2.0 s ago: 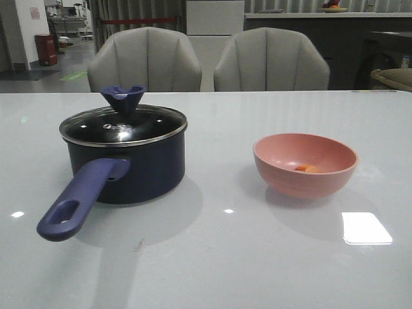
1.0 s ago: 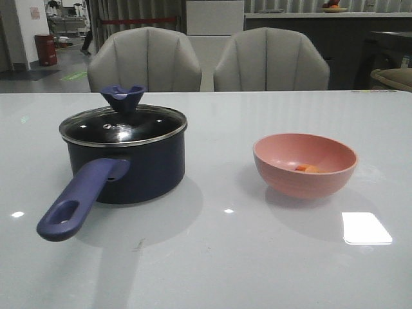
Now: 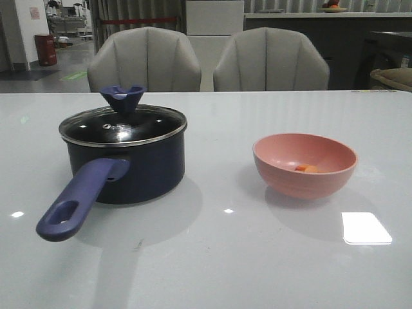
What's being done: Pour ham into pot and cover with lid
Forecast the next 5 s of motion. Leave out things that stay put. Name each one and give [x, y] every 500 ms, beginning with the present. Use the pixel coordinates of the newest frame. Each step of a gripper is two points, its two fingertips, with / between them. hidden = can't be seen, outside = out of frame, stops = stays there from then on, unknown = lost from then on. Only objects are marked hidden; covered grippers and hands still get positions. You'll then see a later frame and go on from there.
glass lid with blue knob: [123, 121] [123, 121] [123, 121] [123, 121] [123, 121] [123, 121] [123, 121] [123, 121] [120, 113] [85, 76] [13, 76]
left gripper: outside outside outside outside [40, 52]/[102, 49] [87, 79]/[144, 81] [96, 91]/[153, 91] [100, 106]/[154, 107] [99, 99]/[149, 100] [66, 57]/[108, 61] [0, 55]/[5, 59]

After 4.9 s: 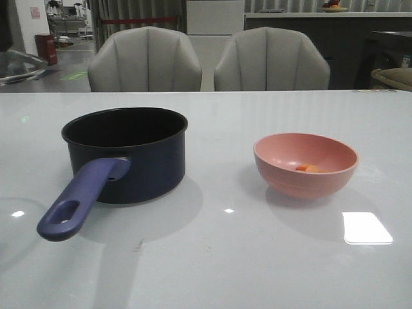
glass lid with blue knob: [13, 67] [12, 110] [12, 153] [12, 187] stops
left gripper: [0, 46]/[5, 50] [0, 87]/[3, 89] [0, 128]/[1, 128] [0, 147]/[0, 144] outside outside outside outside outside outside outside

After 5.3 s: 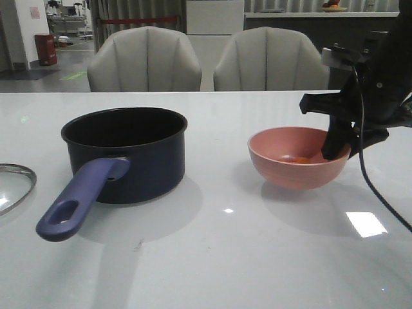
pink bowl: [299, 158] [224, 74] [132, 33] [118, 50] [111, 45] [120, 63] [155, 50] [191, 39] [240, 78] [275, 121] [308, 162]
orange ham slices: [300, 164] hidden [134, 50] [119, 82] [122, 76] hidden hidden hidden hidden hidden hidden
right gripper: [328, 157]/[344, 158] [253, 71]/[269, 74] [167, 23]/[181, 26] [125, 40]/[138, 42] [123, 63]/[136, 65] [138, 92]/[150, 92] [178, 57]/[193, 56] [219, 24]/[237, 23] [263, 69]/[284, 67] [296, 113]/[319, 111] [328, 155]/[353, 153]

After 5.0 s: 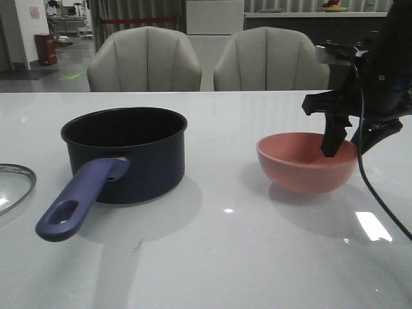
glass lid with blue knob: [12, 187] [12, 187] [12, 187] [12, 187] [12, 187] [12, 187] [12, 187] [12, 187] [12, 187] [12, 184] [12, 176]

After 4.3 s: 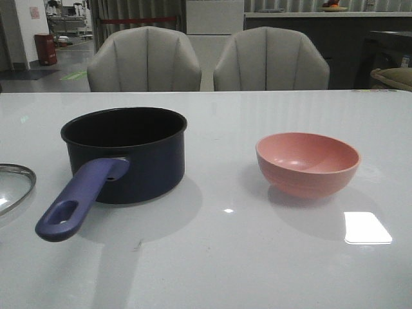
glass lid with blue knob: [12, 187] [12, 179] [12, 171] [12, 162] [31, 73] [118, 101] [122, 111] [122, 118] [116, 120] stops
left gripper: outside outside outside [0, 153]/[1, 153] [2, 58]/[49, 60] [93, 87]/[140, 90] [98, 98]/[145, 100] [99, 105]/[146, 107] [94, 107]/[142, 110] [97, 99]/[149, 105] [91, 69]/[145, 74]

